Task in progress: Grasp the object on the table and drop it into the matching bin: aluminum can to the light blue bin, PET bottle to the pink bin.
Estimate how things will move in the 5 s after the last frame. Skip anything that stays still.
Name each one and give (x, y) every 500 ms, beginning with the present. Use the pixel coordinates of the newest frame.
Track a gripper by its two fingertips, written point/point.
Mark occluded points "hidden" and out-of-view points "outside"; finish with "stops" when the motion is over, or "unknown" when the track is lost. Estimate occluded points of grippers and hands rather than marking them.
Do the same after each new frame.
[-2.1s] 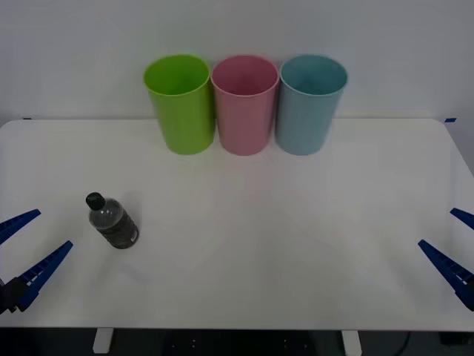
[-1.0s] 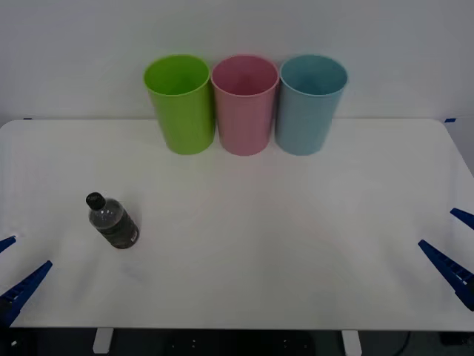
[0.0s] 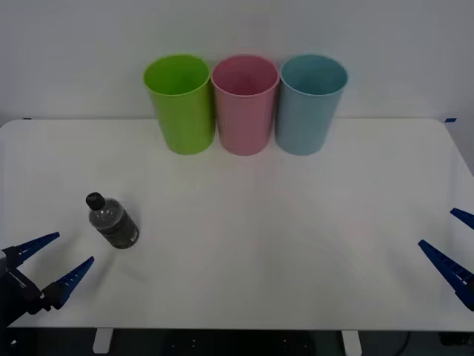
PET bottle with black cap: (113, 222) (113, 222) (113, 222) (113, 222) (113, 222) (110, 222) (104, 201) (96, 172) (94, 136) (114, 85) (141, 41)
robot's left gripper: (90, 257)/(58, 235) (109, 248)/(76, 226) (126, 237)/(92, 218) (135, 228)/(103, 211) (133, 225)/(107, 211) (123, 220)/(116, 216) (121, 207)/(114, 204) (114, 170)/(107, 168) (117, 129)/(110, 127) (134, 80)/(127, 79) (162, 37)/(154, 37)

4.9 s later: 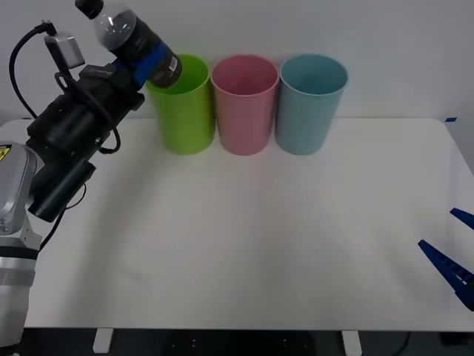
PET bottle with black cap: (135, 44) (183, 26) (214, 16) (236, 9) (244, 34) (245, 87) (247, 103) stops
robot's left gripper: (156, 40)/(149, 40) (197, 22)/(189, 22) (233, 9)/(224, 8) (255, 2)/(245, 1) (258, 2)/(243, 1) (271, 1)/outside (260, 4)/(218, 4) (230, 24)/(191, 23) (186, 55)/(150, 50) (128, 100)/(96, 87) (81, 150)/(48, 127)

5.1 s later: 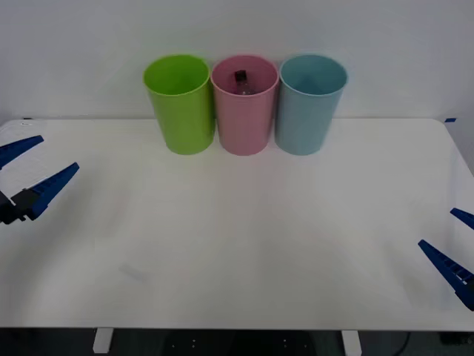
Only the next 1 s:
robot's left gripper: (73, 162)/(40, 138) (51, 205)/(15, 177) (28, 231)/outside

